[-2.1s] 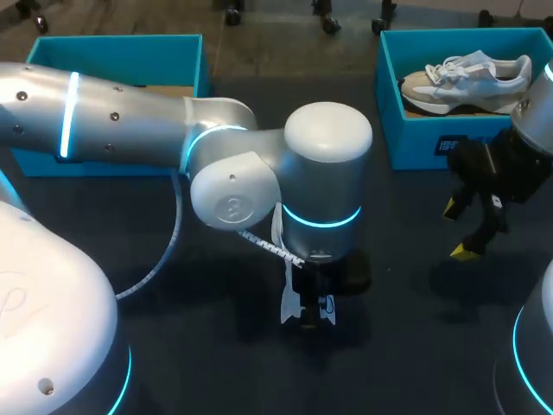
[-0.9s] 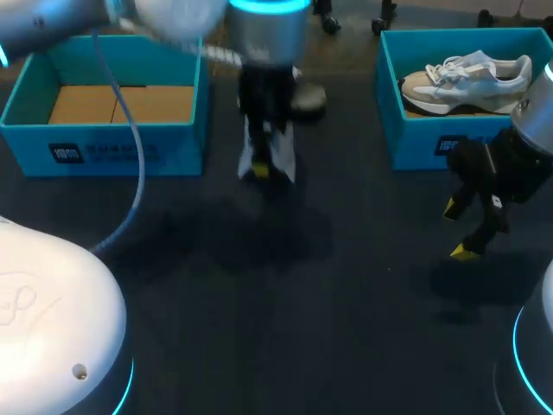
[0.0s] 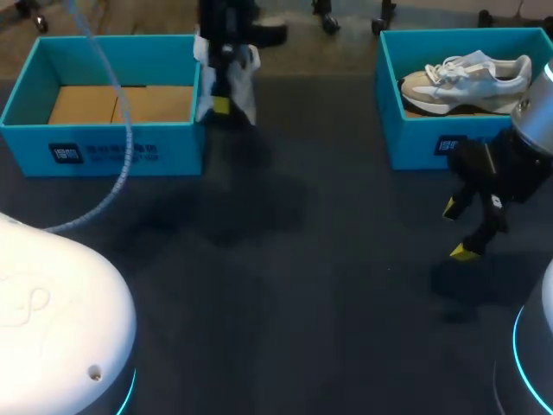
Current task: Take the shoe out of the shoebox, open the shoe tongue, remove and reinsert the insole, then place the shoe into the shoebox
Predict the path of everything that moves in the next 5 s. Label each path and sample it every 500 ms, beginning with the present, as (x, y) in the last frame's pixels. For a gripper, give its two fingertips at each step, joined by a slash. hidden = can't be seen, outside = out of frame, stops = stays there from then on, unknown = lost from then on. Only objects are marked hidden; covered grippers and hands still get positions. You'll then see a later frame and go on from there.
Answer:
white sneaker with black N logo: (226, 76) (164, 55) (114, 44) (105, 39) (100, 36) (99, 42) (100, 50) (99, 57) (106, 74) (111, 87) (112, 97)
robot's left gripper: (223, 107)/(222, 111) (143, 77)/(141, 81) (71, 67)/(66, 70) (59, 59)/(52, 61) (25, 44)/(17, 43) (22, 42)/(14, 40) (28, 49)/(20, 48) (26, 59)/(19, 58) (40, 80)/(33, 78) (42, 89)/(35, 87) (46, 97)/(40, 95)

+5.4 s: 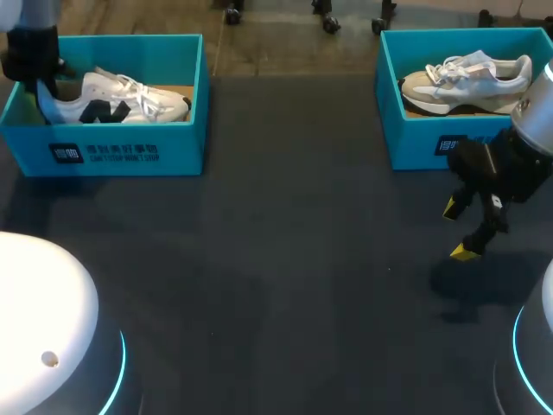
white sneaker with black N logo: (113, 105) (113, 113) (115, 121) (117, 125) stops
robot's left gripper: (46, 106)/(40, 105) (44, 118)/(37, 116) (48, 122)/(41, 120) (52, 130)/(46, 128) (52, 130)/(46, 128) (68, 128)/(39, 122) (67, 102)/(26, 96) (46, 84)/(1, 78) (39, 86)/outside stops
robot's right gripper: (456, 258)/(449, 221) (456, 258)/(449, 221) (456, 258)/(449, 221) (456, 258)/(449, 221) (456, 258)/(449, 221) (456, 258)/(449, 221) (456, 258)/(449, 221) (456, 258)/(449, 221) (459, 247)/(455, 212) (474, 167)/(492, 140) (468, 155)/(494, 130)

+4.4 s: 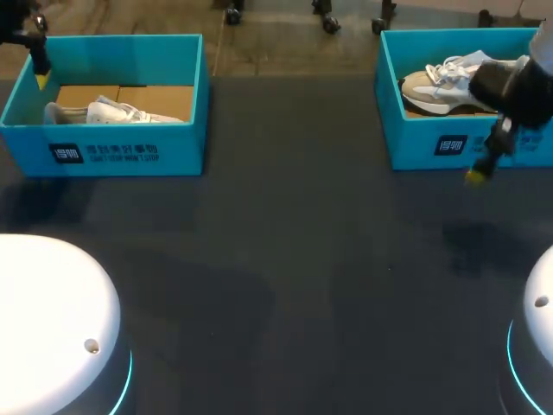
robot's right gripper: (472, 179)/(487, 149) (466, 164)/(488, 138) (484, 85)/(522, 70) (480, 60)/(522, 49) (507, 53)/(547, 43) (503, 55)/(542, 46) (503, 65)/(541, 58) (507, 74)/(536, 70) (505, 84)/(532, 81) (507, 87)/(533, 85) (507, 86)/(525, 84)

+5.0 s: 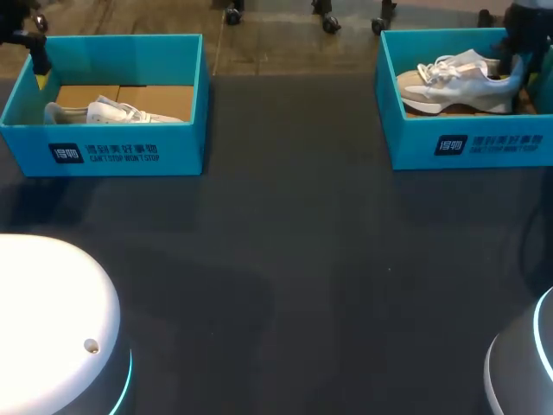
beige and white sneaker: (462, 84) (462, 84) (465, 91) (470, 78) (478, 55) (488, 30) (480, 21) (444, 49) (387, 111) (360, 155) (344, 183)
robot's right gripper: (507, 86)/(525, 84) (500, 88)/(532, 86) (510, 92)/(521, 92) (519, 85)/(526, 85) (534, 63)/(541, 64) (549, 35)/outside outside (517, 60)/(527, 59) (468, 122)/(478, 122) (442, 159)/(452, 159) (423, 182)/(433, 183)

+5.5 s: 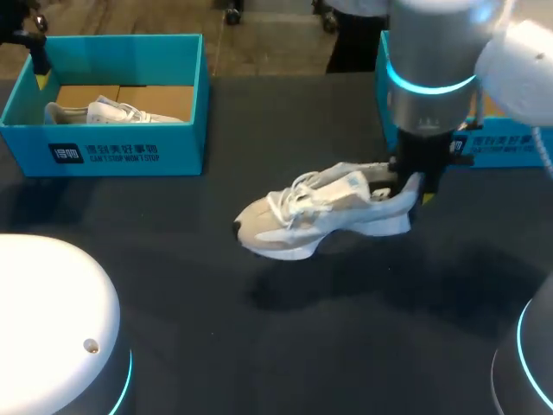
beige and white sneaker: (327, 210) (302, 239) (278, 267) (274, 281) (270, 291) stops
robot's right gripper: (411, 200)/(420, 200) (370, 231)/(378, 231) (357, 254)/(365, 254) (350, 276)/(359, 276) (345, 280)/(357, 281) (328, 256)/(375, 262) (350, 228)/(398, 224) (379, 237)/(414, 220) (404, 251)/(413, 228) (420, 258)/(408, 225) (419, 260)/(409, 226)

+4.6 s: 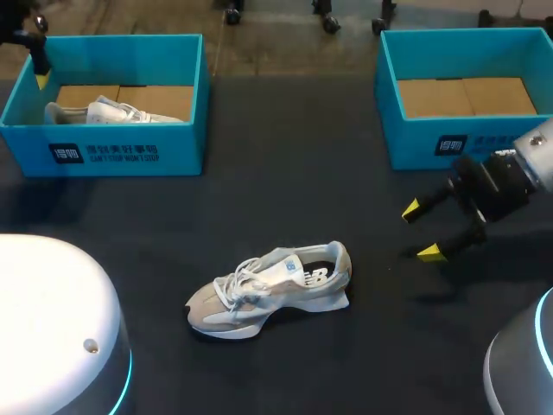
robot's right gripper: (420, 258)/(406, 222) (415, 263)/(405, 229) (405, 269)/(395, 233) (391, 275)/(380, 239) (370, 286)/(357, 249) (351, 292)/(336, 255) (337, 300)/(322, 262) (324, 301)/(310, 264) (320, 299)/(310, 266) (322, 299)/(317, 264) (322, 301)/(319, 266)

